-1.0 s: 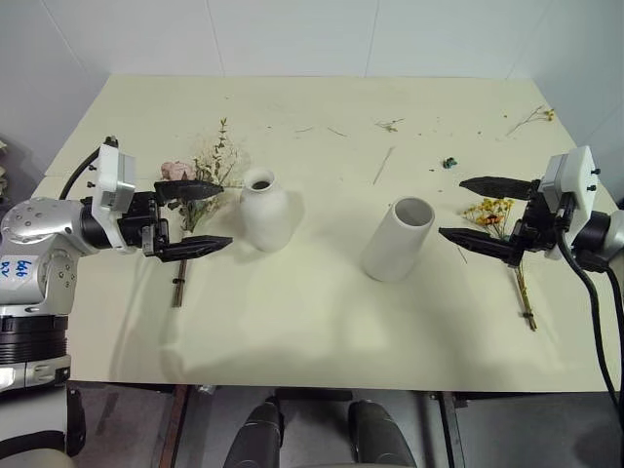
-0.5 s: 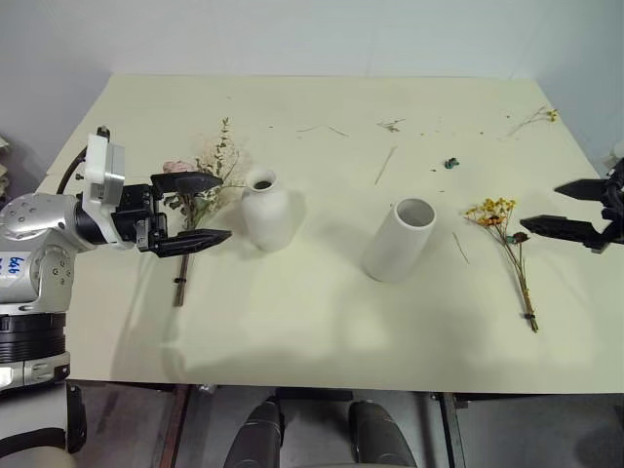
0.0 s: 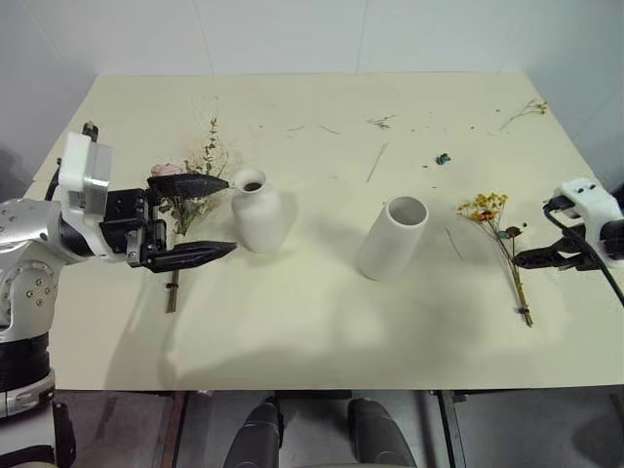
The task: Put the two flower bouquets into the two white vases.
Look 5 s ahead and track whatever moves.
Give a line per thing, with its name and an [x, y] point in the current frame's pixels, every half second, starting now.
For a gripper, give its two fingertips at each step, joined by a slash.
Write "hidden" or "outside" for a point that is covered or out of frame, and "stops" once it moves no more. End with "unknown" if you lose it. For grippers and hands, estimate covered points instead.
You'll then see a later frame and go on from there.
yellow flower bouquet: [500, 244] [503, 244] [513, 215] [513, 37] [452, 85] [421, 131] [406, 173] stops
pink rose bouquet: [189, 203] [192, 202] [191, 202] [191, 202] [192, 202] [193, 201] [195, 200] [193, 198] [191, 196] [193, 195] [189, 179]
left gripper: [230, 184]/[237, 246] [223, 176]/[236, 243] [232, 164]/[243, 230] [240, 166]/[248, 223] [240, 167]/[249, 222] [224, 161]/[237, 213] [182, 177]/[201, 213] [192, 224]/[204, 242] [203, 270]/[208, 272] [190, 260]/[193, 263] [176, 240]/[178, 243]
right gripper: [516, 255]/[512, 260] [506, 259]/[503, 262] [521, 232]/[518, 236] [495, 63]/[489, 70] [429, 122]/[424, 129] [425, 157]/[414, 171] [494, 138]/[464, 179] [477, 158]/[461, 206] [460, 177]/[459, 233] stops

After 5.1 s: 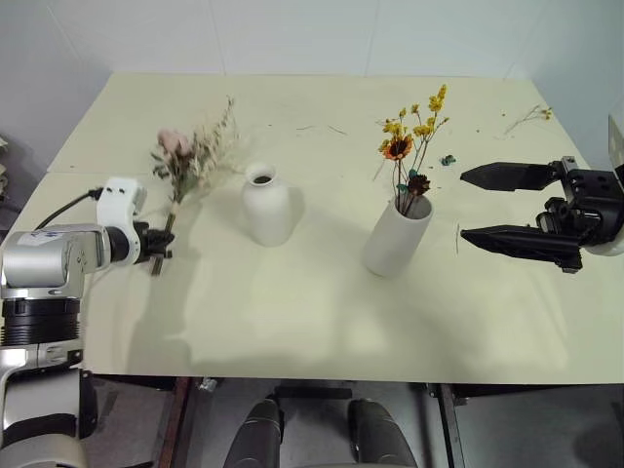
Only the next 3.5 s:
pink rose bouquet: [187, 174] [137, 2] [224, 24] [228, 21] [232, 18] [243, 25] [263, 66] [282, 104]
left gripper: [173, 235]/[175, 238] [178, 56]/[183, 59] [252, 117]/[256, 122] [254, 114]/[259, 119] [257, 109]/[262, 115] [266, 114]/[271, 120] [256, 129]/[271, 146] [236, 129]/[264, 164]
right gripper: [459, 177]/[459, 233] [458, 175]/[455, 225] [454, 170]/[447, 219] [455, 170]/[445, 219] [455, 171]/[443, 219] [456, 170]/[443, 219] stops

